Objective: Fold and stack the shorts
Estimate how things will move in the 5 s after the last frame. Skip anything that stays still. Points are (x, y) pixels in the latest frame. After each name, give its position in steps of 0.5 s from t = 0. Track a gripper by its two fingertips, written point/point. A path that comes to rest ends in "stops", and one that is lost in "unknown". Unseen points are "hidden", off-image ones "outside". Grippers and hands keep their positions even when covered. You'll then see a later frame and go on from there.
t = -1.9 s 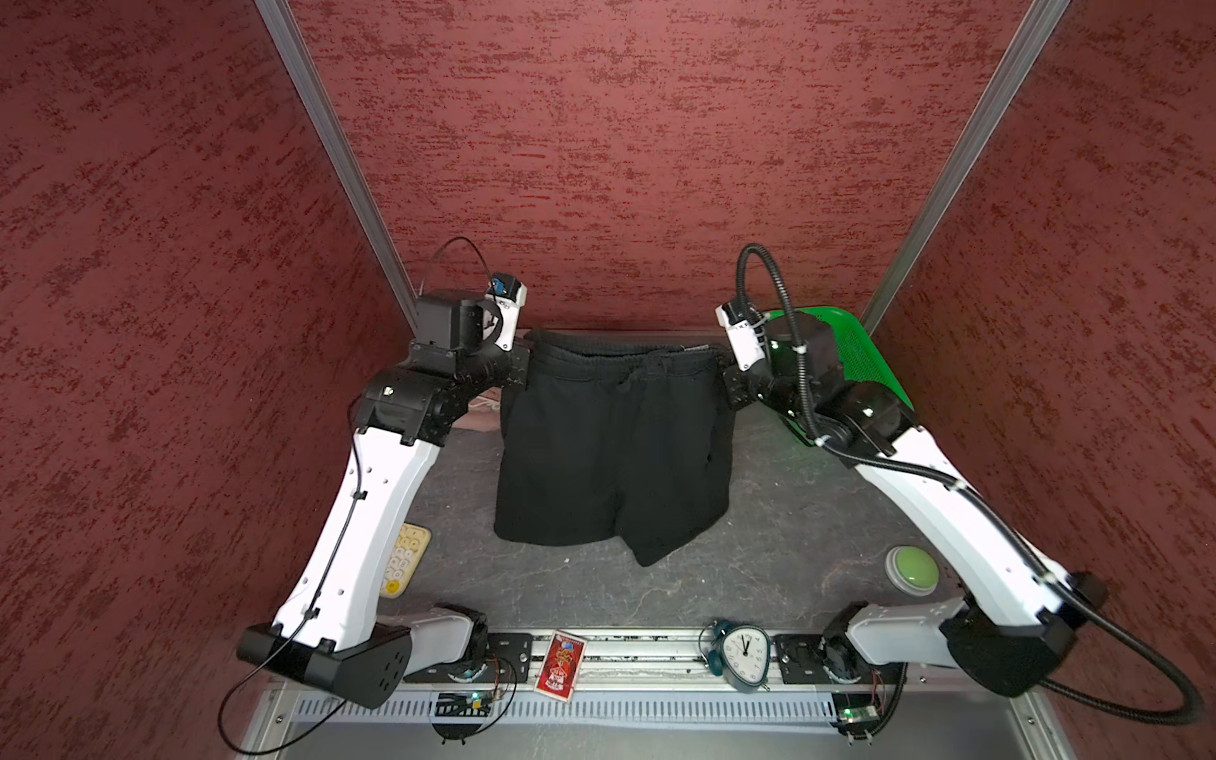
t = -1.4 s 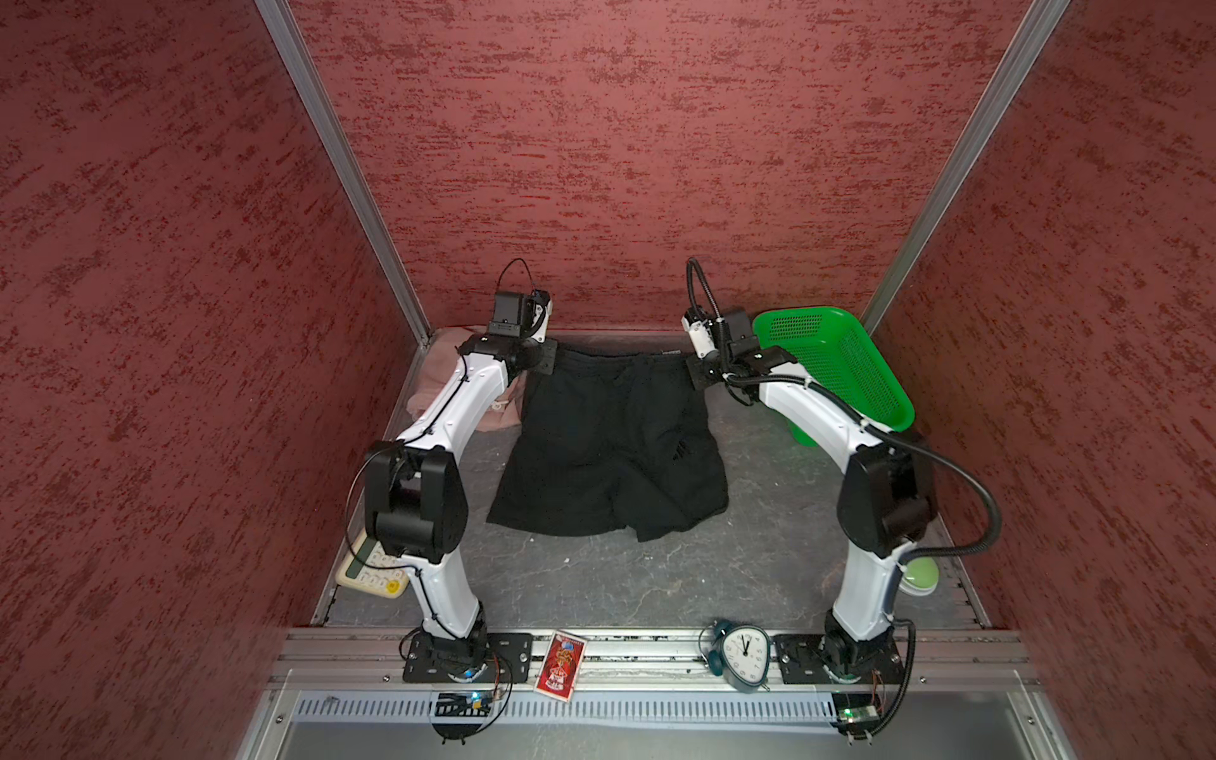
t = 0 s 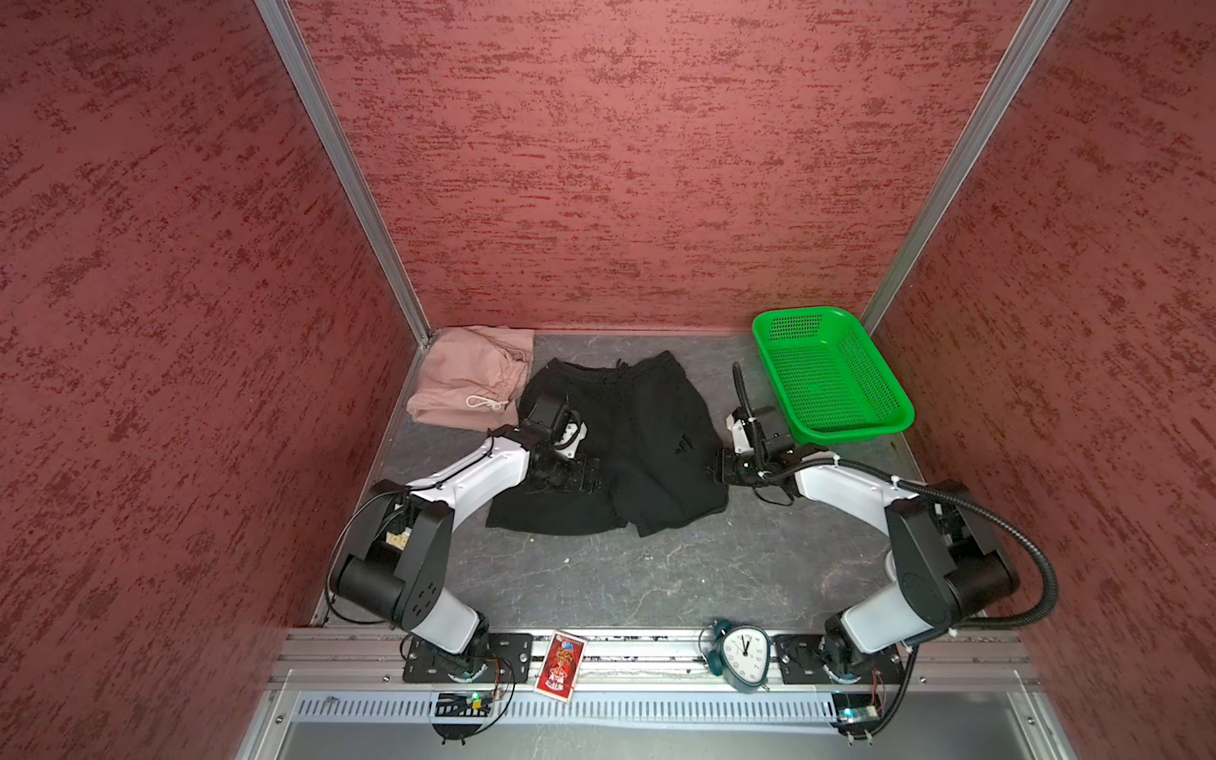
robot's left gripper: (569, 485)/(602, 486) (619, 526)/(639, 529) (647, 463)/(687, 472) (599, 351)/(632, 360) (620, 362)/(644, 373) (616, 367)/(617, 367) (559, 354)/(559, 354) (568, 360)/(569, 360) (562, 350)/(563, 350) (552, 332)/(553, 332) (547, 325)/(565, 327)
robot's right gripper: (706, 468)/(728, 470) (714, 465)/(714, 465) (726, 404)/(735, 405) (736, 434)/(760, 437) (729, 465)/(752, 469) (726, 469)/(748, 473) (718, 437)/(742, 442) (703, 396)/(720, 401) (724, 382)/(725, 382) (740, 388)/(741, 388) (727, 348)/(744, 353)

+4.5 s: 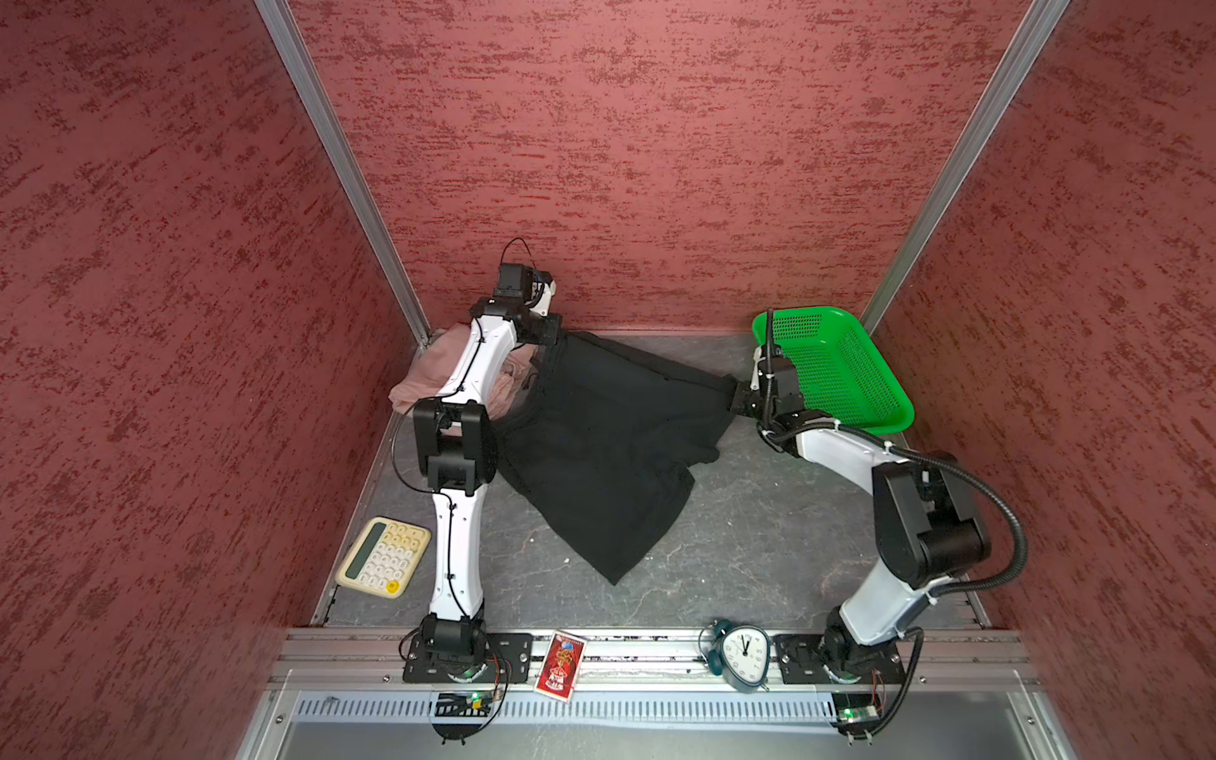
black shorts: (610, 437) (616, 431) (616, 433) (619, 433) (620, 433) (623, 434) (639, 441) stops
robot's left gripper: (553, 332)/(553, 332) (547, 325)/(565, 327) (523, 332)/(563, 331) (533, 444)/(574, 438) (537, 456)/(578, 450) (532, 456)/(574, 450) (522, 457)/(566, 451) (495, 443)/(538, 430) (495, 468)/(533, 447) (504, 470)/(538, 447) (519, 472)/(545, 454)
robot's right gripper: (740, 388)/(741, 388) (727, 348)/(744, 353) (722, 383)/(746, 387) (693, 487)/(710, 489) (691, 479)/(704, 481) (694, 471)/(695, 471) (738, 477)/(739, 477) (674, 490)/(699, 477) (657, 576)/(681, 549) (675, 570)/(686, 560) (681, 562)/(681, 562)

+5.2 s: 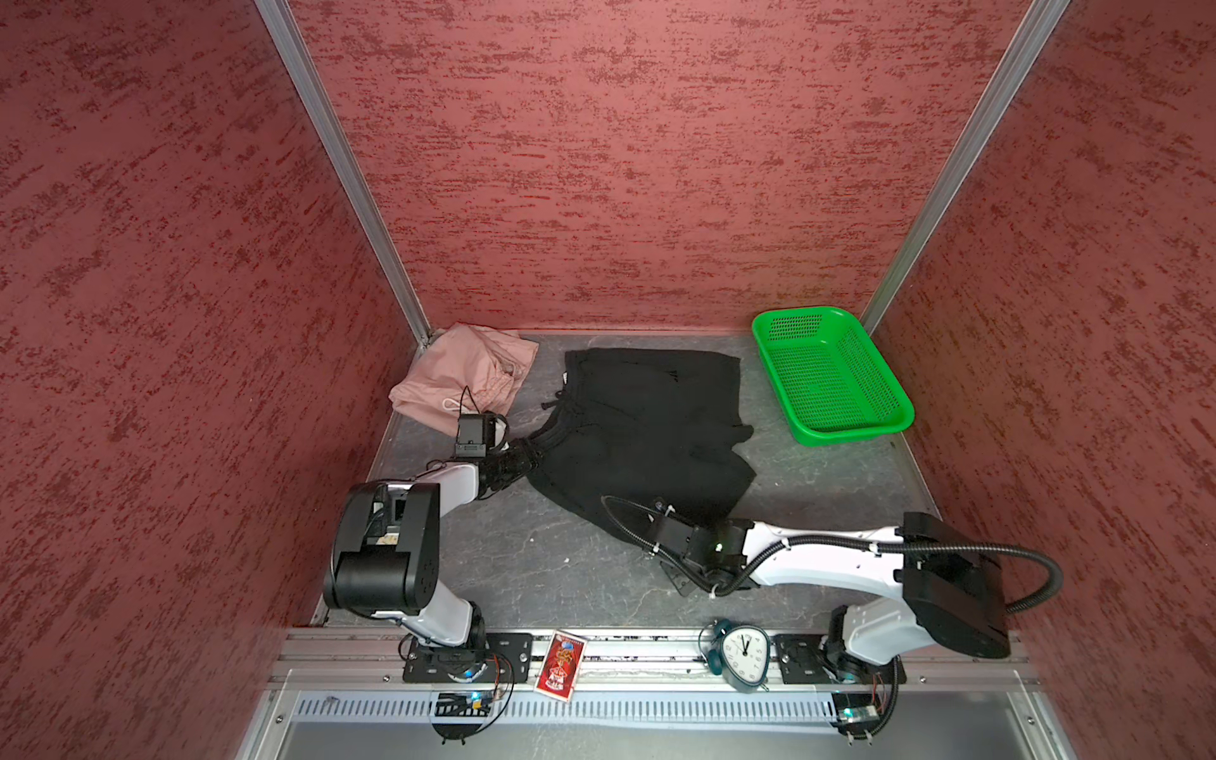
black shorts: (644, 446) (647, 445) (636, 445) (622, 446) (614, 447) (617, 448) (624, 445) (622, 436) (630, 437) (632, 445) (621, 441)
robot's left gripper: (523, 467)/(543, 453) (531, 453)/(533, 453) (512, 442)/(514, 441) (498, 447)/(500, 446) (498, 466)/(500, 466) (498, 458)/(500, 458) (492, 443)/(494, 443) (492, 430)/(494, 429) (503, 457)/(505, 456) (501, 448)/(503, 447) (499, 429)/(500, 428)
robot's right gripper: (681, 561)/(681, 560) (683, 550)/(684, 549) (690, 526)/(691, 525) (713, 491)/(713, 491) (724, 475)/(725, 475) (732, 430)/(733, 429) (695, 382)/(696, 381) (713, 382)/(713, 382) (732, 417)/(733, 416) (710, 383)/(710, 382) (691, 366)/(692, 366)

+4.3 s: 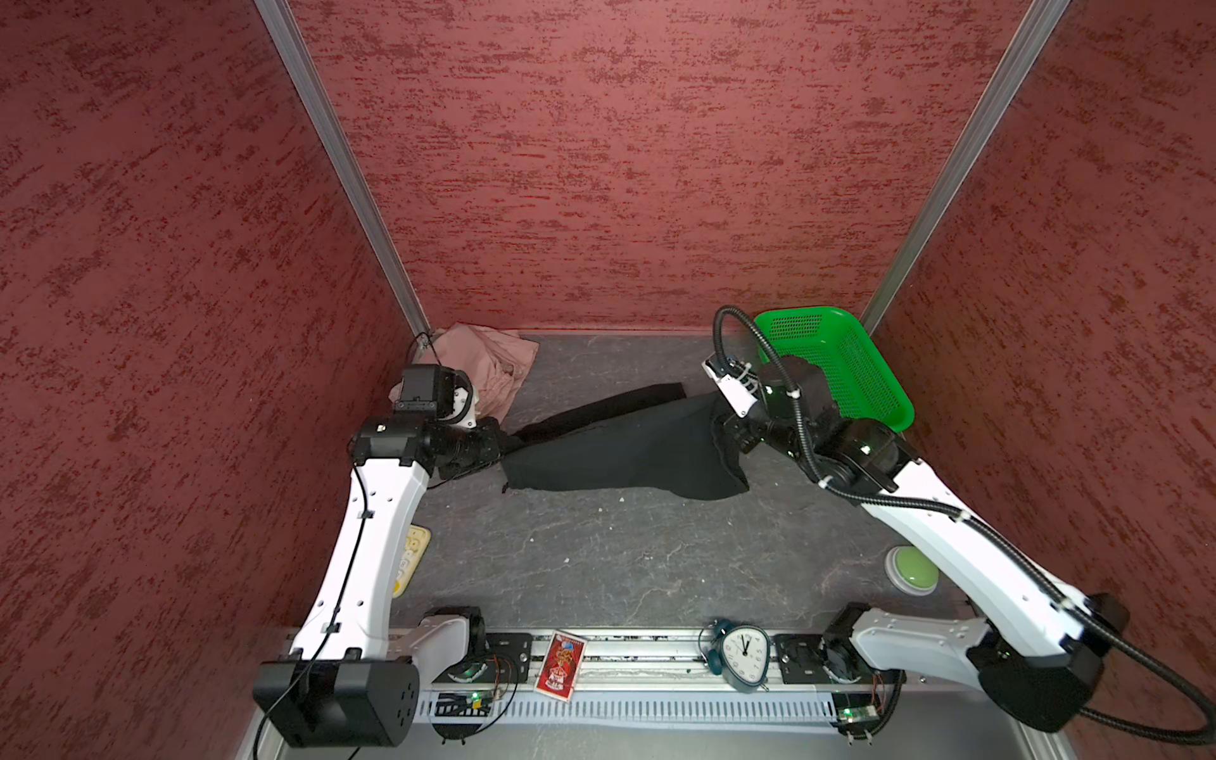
black shorts: (636, 446) (626, 443) (615, 439) (604, 435) (604, 435) (631, 446) (636, 452) (635, 450) (635, 452) (643, 453) (682, 456)
robot's left gripper: (500, 452)/(502, 451) (497, 441)/(499, 440) (491, 423)/(511, 415) (472, 394)/(514, 377) (553, 412)/(586, 399) (551, 440)/(587, 429) (571, 423)/(606, 416) (535, 431)/(569, 417) (542, 393)/(577, 383) (528, 417)/(566, 406) (526, 420)/(564, 408)
robot's right gripper: (724, 396)/(725, 395) (697, 370)/(697, 370) (679, 370)/(690, 361) (677, 391)/(702, 379) (678, 454)/(688, 453) (715, 479)/(728, 483) (708, 427)/(713, 427) (719, 420)/(722, 421) (703, 397)/(715, 398) (660, 454)/(667, 454) (726, 467)/(741, 471)

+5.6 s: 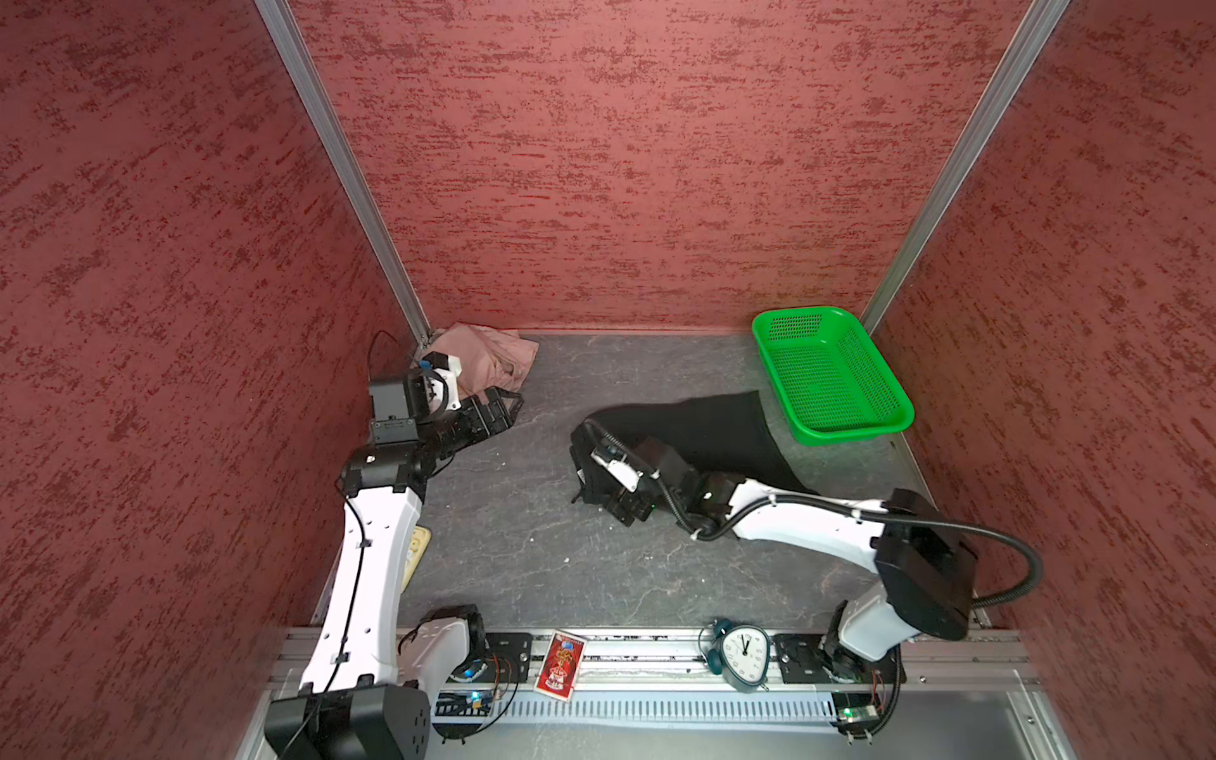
black shorts: (688, 452) (688, 452) (688, 452) (686, 452) (685, 452) (682, 453) (671, 456) (659, 460) (637, 460) (609, 458) (605, 458)
robot's left gripper: (482, 418)/(520, 399) (475, 433)/(511, 411) (472, 440)/(507, 416) (515, 478)/(541, 450) (566, 476)/(585, 447) (583, 488)/(603, 459) (585, 489)/(601, 468) (587, 468)/(590, 466) (537, 434)/(541, 432) (528, 422)/(532, 420) (534, 418)/(538, 417)
robot's right gripper: (605, 496)/(632, 455) (596, 510)/(611, 466) (593, 506)/(603, 470) (592, 486)/(594, 482) (592, 490)/(595, 485) (591, 489)/(593, 484) (589, 489)/(592, 484) (585, 486)/(609, 452) (623, 456)/(640, 442) (573, 454)/(575, 453) (569, 455)/(579, 451)

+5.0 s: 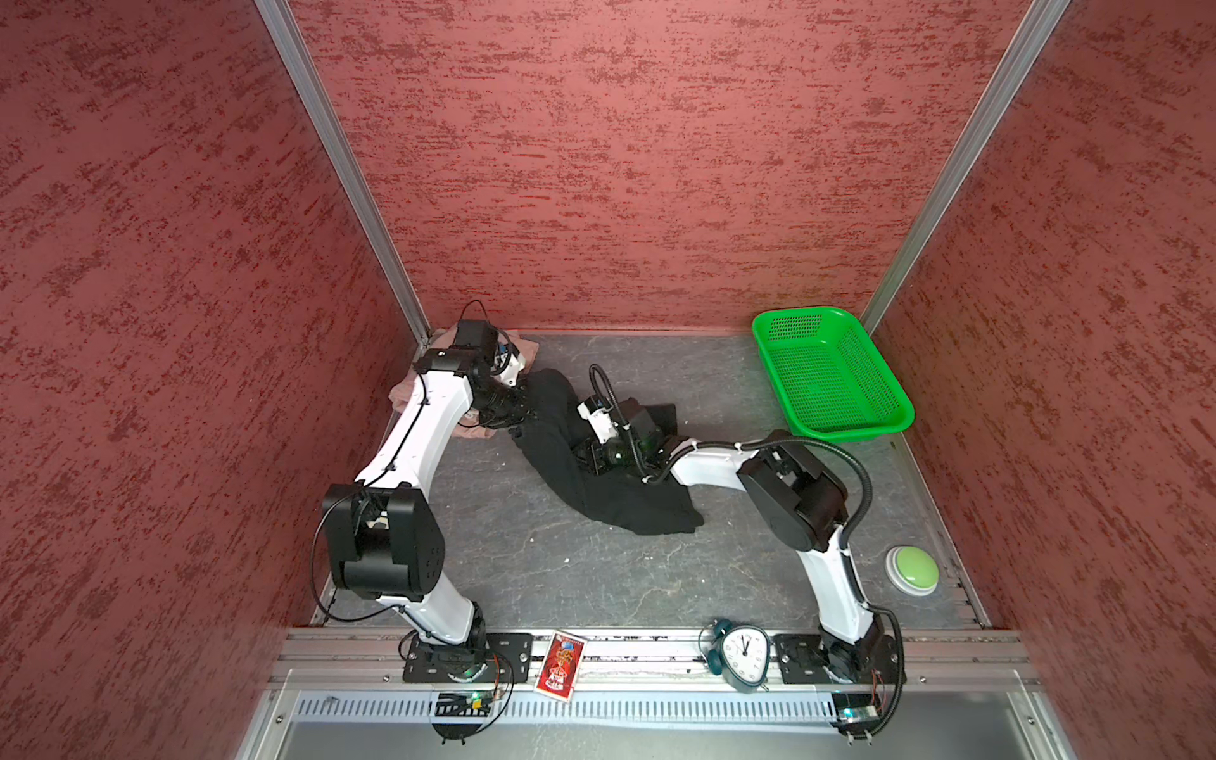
robot's left gripper: (534, 418)/(538, 417) (534, 417)/(538, 416) (532, 407)/(536, 406) (557, 412)/(561, 412) (608, 425)/(613, 426) (621, 441)/(665, 453) (553, 414)/(598, 409) (555, 463)/(590, 450) (572, 473)/(599, 463) (583, 465)/(608, 458) (604, 450)/(607, 450)
robot's right gripper: (572, 451)/(580, 447) (574, 421)/(575, 421) (590, 425)/(606, 423) (663, 470)/(673, 469) (655, 466)/(665, 466) (684, 455)/(707, 456) (636, 442)/(643, 438) (647, 478)/(651, 478) (642, 477)/(645, 477) stops

